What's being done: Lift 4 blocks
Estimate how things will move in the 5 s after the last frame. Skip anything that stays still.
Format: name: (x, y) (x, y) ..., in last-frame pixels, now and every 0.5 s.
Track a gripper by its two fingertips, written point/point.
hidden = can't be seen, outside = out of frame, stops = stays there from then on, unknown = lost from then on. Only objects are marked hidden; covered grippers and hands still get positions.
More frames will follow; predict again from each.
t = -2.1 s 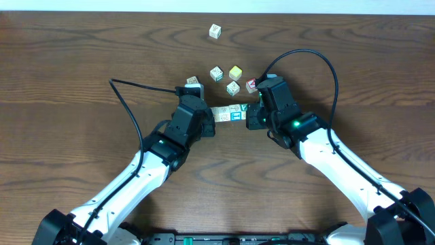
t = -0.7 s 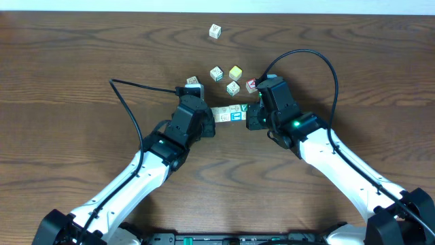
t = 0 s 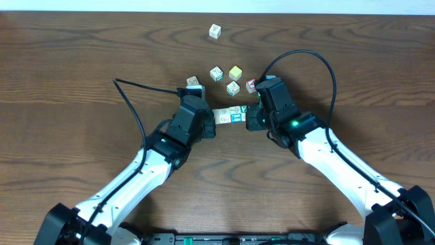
white picture block: (214, 117) (215, 119) (215, 121) (215, 122) (214, 124) (213, 125) stops
white block with faint markings: (224, 116) (225, 118) (225, 120) (225, 121) (224, 123) (224, 125) stops
block with blue letter: (235, 114) (236, 116) (235, 118) (236, 119) (235, 121) (235, 123) stops
block with green Z: (246, 113) (246, 115) (246, 116) (246, 117) (245, 120) (245, 122) (245, 123) stops
robot's left gripper: (215, 112)/(216, 113) (215, 114)/(216, 114) (216, 116)/(217, 116) (216, 119)/(217, 119) (215, 121)/(216, 121) (215, 121)/(216, 121) (216, 122)/(217, 122) (217, 124)/(218, 124) stops
robot's right gripper: (251, 111)/(251, 111) (250, 114)/(250, 114) (251, 113)/(251, 113) (249, 117)/(249, 117) (248, 118)/(248, 118) (249, 120)/(249, 120) (249, 121)/(249, 121) (250, 122)/(250, 122) stops

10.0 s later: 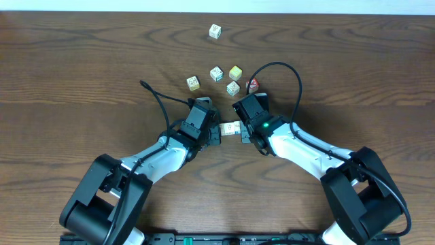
robot's left gripper: (221, 128)/(222, 128) (220, 129)/(222, 129) (220, 129)/(222, 129) (220, 132)/(222, 133) (221, 133)/(223, 133) (221, 133)/(223, 134) (221, 133)/(223, 134) (221, 134)/(223, 134) (225, 136)/(227, 136) (225, 138)/(227, 138) (213, 132)/(215, 132)

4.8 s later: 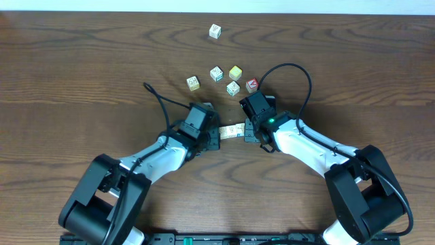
robot's left gripper: (219, 135)/(221, 135) (211, 131)/(213, 131) (208, 128)/(210, 128) (191, 90)/(194, 90) (171, 78)/(180, 79) (159, 80)/(181, 81) (154, 79)/(182, 81) (154, 79)/(182, 81) (152, 76)/(181, 79) (80, 70)/(116, 66) (43, 140)/(87, 133)
robot's right gripper: (259, 131)/(259, 131) (259, 131)/(259, 131) (271, 124)/(271, 124) (272, 100)/(279, 101) (271, 90)/(299, 93) (272, 78)/(304, 84) (272, 70)/(304, 77) stops

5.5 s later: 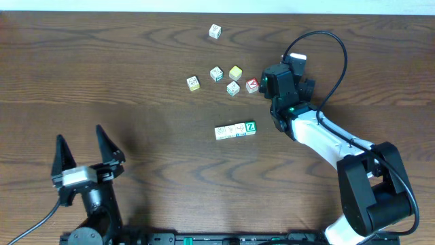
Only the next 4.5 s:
robot's left gripper: (69, 131)/(106, 126) (90, 133)/(122, 129) (101, 137)/(131, 136) stops
robot's right gripper: (273, 73)/(304, 80) (273, 73)/(304, 80) (273, 73)/(304, 80) (273, 73)/(304, 80) (273, 73)/(304, 80) (273, 75)/(305, 81) (321, 36)/(357, 54) (365, 80)/(399, 99) (350, 120)/(385, 130) (338, 130)/(373, 140)

